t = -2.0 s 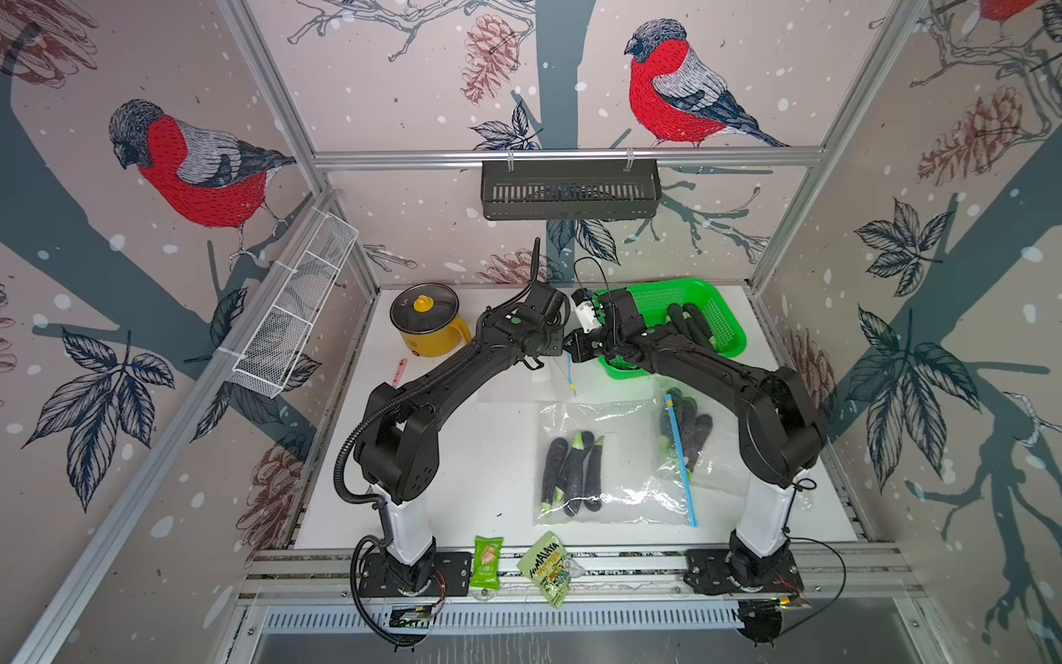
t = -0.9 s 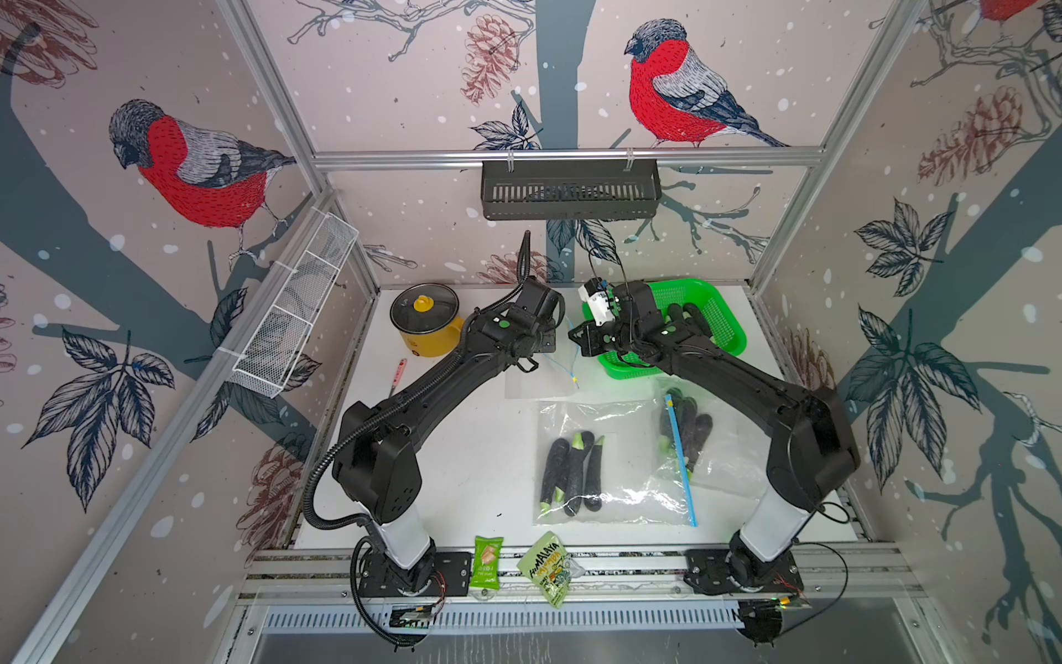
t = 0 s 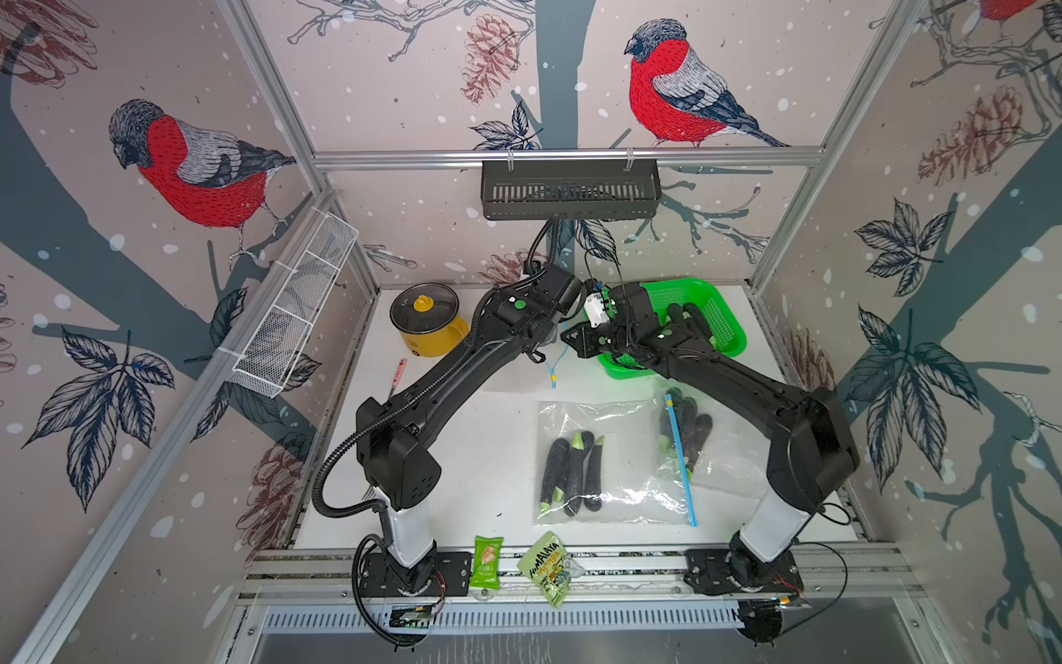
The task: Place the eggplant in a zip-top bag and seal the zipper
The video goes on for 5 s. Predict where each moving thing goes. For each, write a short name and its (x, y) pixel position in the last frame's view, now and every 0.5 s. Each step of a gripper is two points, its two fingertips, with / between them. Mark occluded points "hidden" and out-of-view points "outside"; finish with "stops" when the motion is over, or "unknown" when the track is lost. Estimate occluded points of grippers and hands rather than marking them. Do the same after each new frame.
clear zip-top bag with blue zipper: (521, 365) (508, 372) (508, 372) (511, 370) (511, 370) (514, 368) (518, 362) (523, 356) (528, 350) (523, 344) (524, 339)
dark eggplant 1: (679, 327) hidden (679, 327) (678, 327) (673, 330) (649, 320) (618, 314) (586, 310) (554, 305) (554, 319) (541, 336)
robot's left gripper: (522, 321)/(524, 321) (526, 338)/(528, 338) (531, 337)/(533, 337) (536, 337)/(537, 337) (537, 338)/(538, 338) (538, 336)/(540, 336) (543, 331)/(544, 331) (544, 320)/(545, 320) (544, 314)/(545, 314) stops
robot's right gripper: (561, 337)/(565, 336) (598, 316)/(615, 313) (665, 307)/(688, 312) (670, 334)/(685, 336) (663, 340)/(673, 341) (650, 310)/(659, 310) (583, 302)/(589, 300) (562, 292)/(567, 290) (544, 303)/(550, 301) (544, 315)/(552, 313) (539, 319)/(555, 314)

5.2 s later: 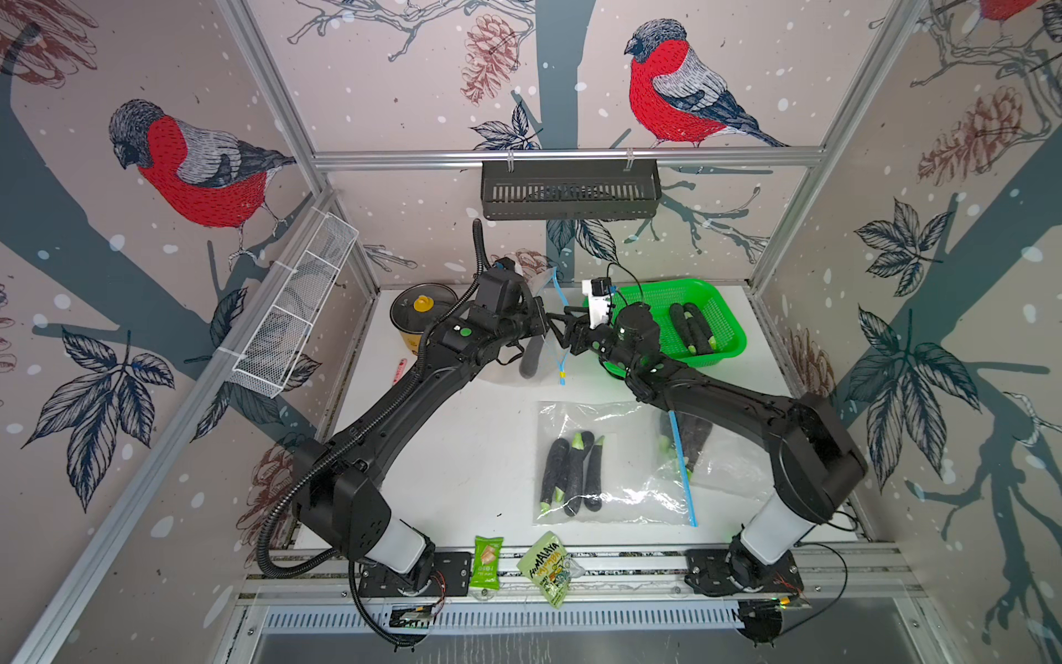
clear zip-top bag with blue zipper: (524, 339) (523, 342) (478, 341) (492, 360) (503, 365) (504, 364) (507, 361) (514, 355) (519, 352) stops
dark eggplant 1: (533, 349) (536, 364) hidden (491, 385) (493, 386) (494, 387) (500, 387) (510, 384) stops
dark eggplant 2: (682, 327) hidden (682, 327) (682, 327) (682, 327) (671, 328) (666, 306) (598, 302) (566, 304) (546, 307) (548, 319)
robot's left gripper: (541, 312)/(542, 312) (532, 309)/(533, 309) (479, 294)/(481, 294) (513, 338)/(515, 338) (528, 341)/(530, 341) (532, 339)/(533, 339) (534, 337)/(536, 337) (537, 328)/(538, 328) stops
robot's right gripper: (547, 315)/(564, 309) (621, 293)/(644, 291) (674, 305)/(701, 311) (678, 313)/(696, 315) (674, 316)/(691, 318) (662, 322)/(675, 323) (664, 291)/(675, 291) (587, 295)/(595, 292) (547, 293)/(554, 289) (537, 297)/(544, 294) (539, 311)/(548, 308)

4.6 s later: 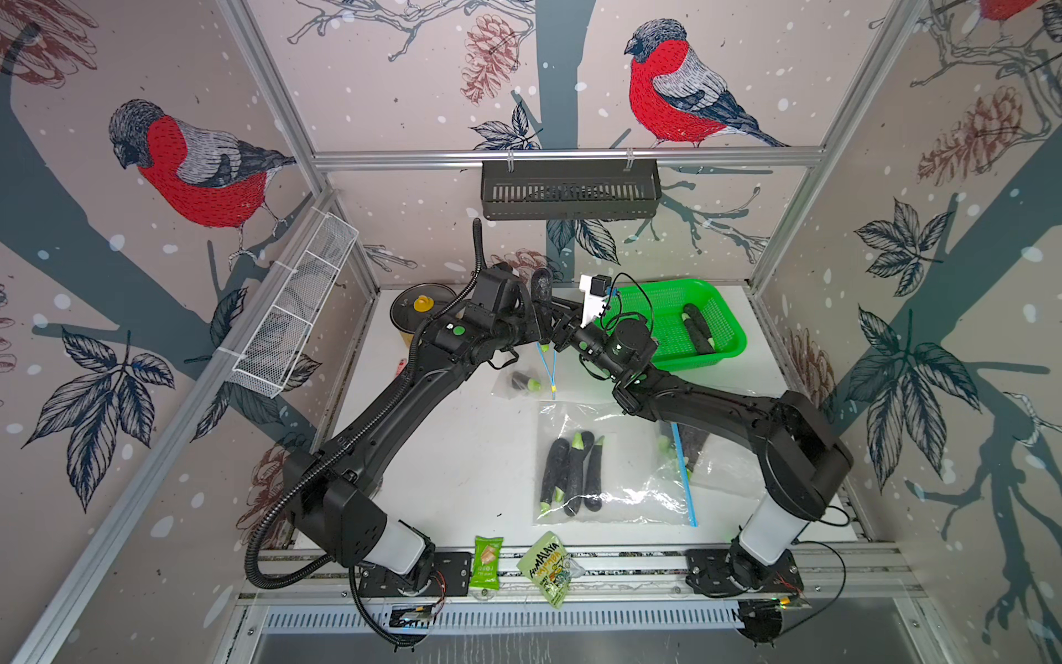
dark eggplant 2: (543, 307) (549, 322) (524, 378) (516, 377) stops
dark eggplant 3: (700, 325) (700, 325) (700, 325) hidden (700, 325) (699, 329) (689, 329) (679, 329) (657, 324) (627, 316) (579, 317)
robot's right gripper: (535, 301)/(543, 297) (540, 313)/(549, 310) (549, 305)/(567, 299) (650, 293)/(682, 298) (682, 326)/(711, 331) (691, 342)/(713, 346) (692, 343)/(702, 344) (680, 328)/(688, 329) (670, 331)/(678, 331) (651, 311)/(658, 311) (581, 319)/(586, 316)

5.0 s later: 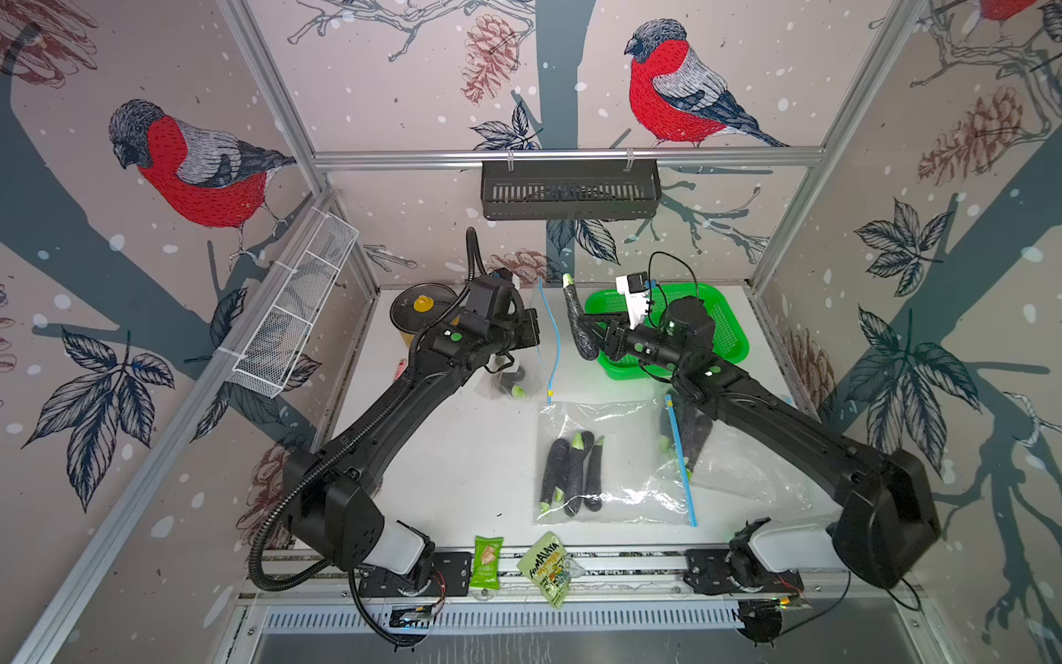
clear zip-top bag with blue zipper: (519, 347) (520, 346) (521, 345) (515, 332) (509, 318) (504, 314) (503, 350) (505, 356) stops
dark eggplant 1: (508, 385) (509, 384) (511, 383) (509, 369) (508, 355) (506, 350) (503, 383) stops
dark eggplant 2: (514, 378) (516, 378) (518, 377) (515, 363) (513, 350) (511, 345) (508, 378) (509, 385) stops
dark eggplant 3: (579, 317) (562, 321) (544, 325) (531, 327) (517, 329) (506, 337) (505, 372) (507, 378) stops
dark eggplant 4: hidden hidden (680, 334) (680, 334) (680, 334) (680, 334) (680, 334) (682, 334) (681, 332) (687, 313) (633, 303)
robot's left gripper: (536, 326)/(538, 325) (536, 325)/(537, 325) (537, 323)/(538, 322) (537, 321)/(538, 320) (524, 282)/(525, 282) (496, 289)/(497, 288) (498, 326)/(499, 326) (507, 328)/(508, 328) (511, 329)/(513, 329) (513, 329)/(514, 329) (515, 321)/(517, 320)
robot's right gripper: (581, 319)/(586, 316) (550, 319)/(555, 318) (543, 327)/(549, 326) (563, 307)/(577, 306) (655, 279)/(679, 283) (681, 299)/(703, 304) (680, 313)/(698, 316) (668, 322)/(687, 324) (668, 323)/(685, 324) (678, 307)/(690, 308) (617, 280)/(628, 278)

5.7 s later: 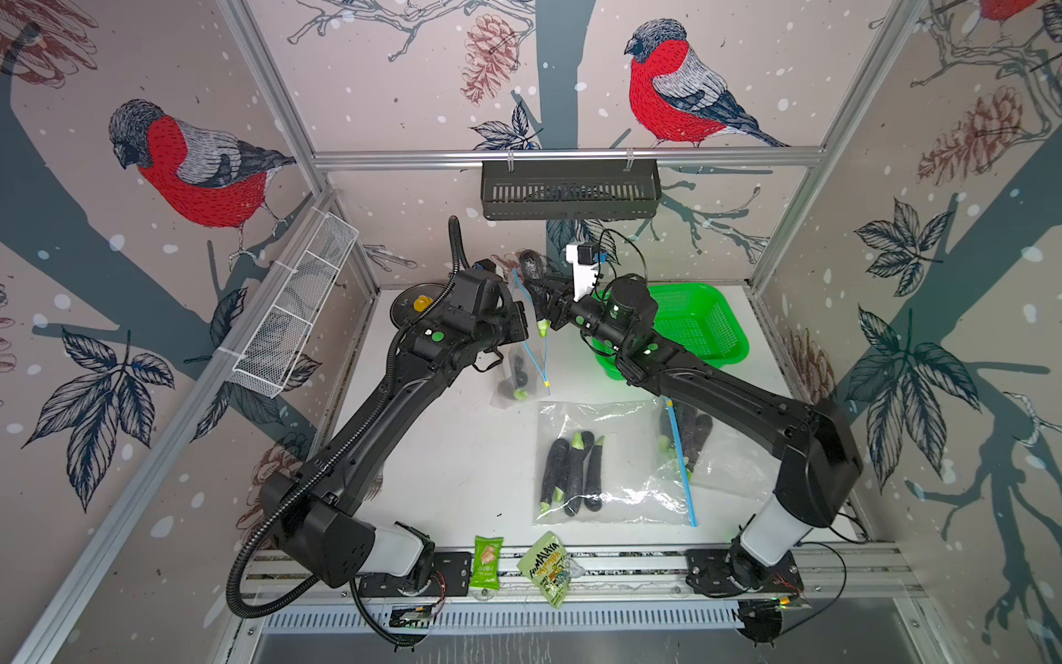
clear zip-top bag with blue zipper: (518, 349) (525, 345) (529, 341) (530, 321) (533, 313) (533, 312) (533, 311) (535, 309) (549, 328) (566, 352) (560, 359)
dark eggplant 1: (514, 385) (522, 386) (526, 383) (531, 363) (533, 359) (531, 359) (532, 359) (535, 357) (551, 369) (569, 383) (549, 384)
dark eggplant 2: (521, 378) (527, 379) (530, 376) (535, 354) (537, 350) (535, 351) (536, 349) (539, 347) (558, 364) (582, 385) (568, 388)
dark eggplant 3: (518, 370) (525, 370) (528, 366) (530, 343) (527, 337) (524, 336) (524, 336) (526, 334) (558, 359) (597, 392) (586, 397)
dark eggplant 4: (536, 294) (531, 323) (534, 351) (535, 334) (536, 328) (534, 327) (534, 326) (537, 324) (562, 347) (592, 377) (581, 382)
robot's left gripper: (521, 318)/(522, 318) (523, 317)/(524, 317) (526, 312)/(527, 312) (518, 281)/(519, 280) (521, 270)/(522, 269) (519, 272)/(520, 271) (521, 271)/(522, 270) (521, 269)/(522, 268) (516, 269)/(526, 260) (511, 249)/(541, 257) (550, 287)/(562, 326)
robot's right gripper: (526, 281)/(536, 276) (518, 296)/(530, 290) (536, 284)/(554, 277) (607, 289)/(619, 277) (600, 346)/(612, 328) (575, 338)/(585, 322) (569, 333)/(578, 319) (571, 324)/(574, 319) (572, 321)/(573, 320) (576, 322)/(576, 321) (578, 330)/(578, 329)

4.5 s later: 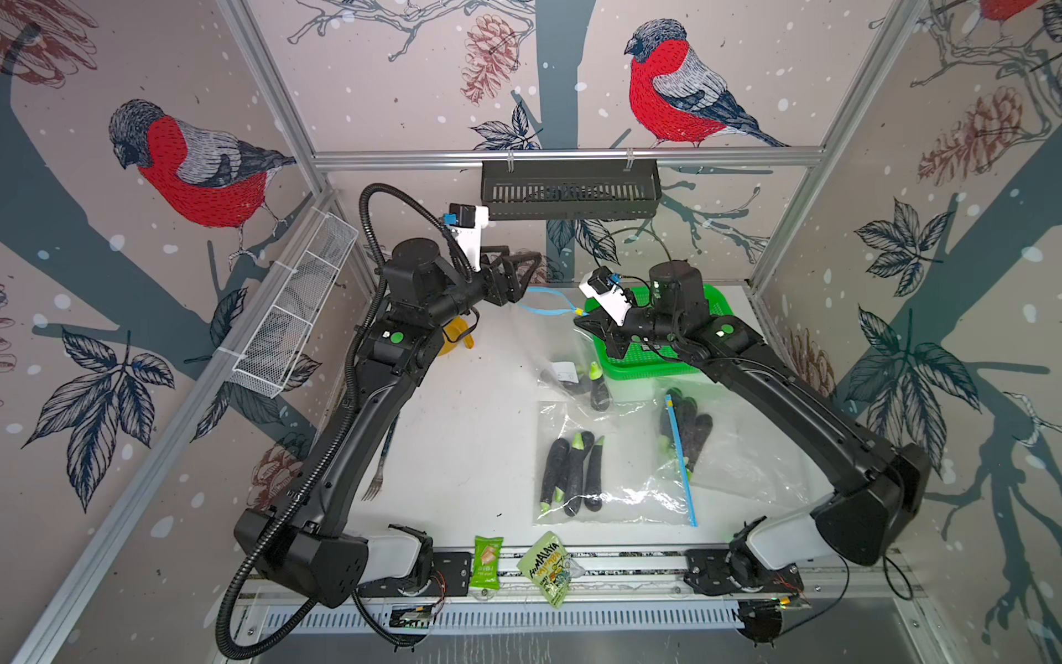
clear zip-top bag with blue zipper: (566, 352) (560, 359) (560, 367) (559, 369) (558, 369) (558, 365) (558, 362) (594, 358) (627, 354) stops
dark eggplant 1: (569, 383) (549, 384) (548, 392) (546, 394) (544, 395) (542, 395) (539, 395) (572, 395) (601, 393) (612, 386) (599, 390)
dark eggplant 2: (582, 385) (568, 388) (569, 393) (567, 393) (566, 393) (565, 392) (564, 390) (596, 389) (625, 387) (635, 381) (626, 385)
dark eggplant 3: (597, 392) (586, 397) (589, 402) (587, 403) (586, 400) (587, 397) (587, 393) (623, 386) (656, 379) (669, 378) (657, 383)
dark eggplant 4: (592, 377) (581, 382) (579, 390) (577, 390) (576, 388) (575, 386) (574, 383) (622, 375) (665, 368) (680, 368) (669, 372)
robot's left gripper: (511, 249)/(541, 257) (550, 287)/(562, 326) (563, 309)/(567, 346) (571, 320)/(572, 343) (573, 325)/(573, 341) (575, 332)/(575, 336) (576, 329)/(576, 333) (576, 325)/(577, 328) (576, 319)/(576, 323) (575, 313)/(575, 317) (578, 299)/(579, 303)
robot's right gripper: (576, 322)/(576, 321) (578, 330)/(578, 329) (571, 339)/(571, 338) (570, 342)/(571, 340) (571, 341)/(571, 340) (572, 341)/(573, 340) (580, 334)/(580, 333) (629, 316)/(629, 315) (680, 305)/(681, 305) (708, 304)/(709, 304) (673, 313)/(692, 301)

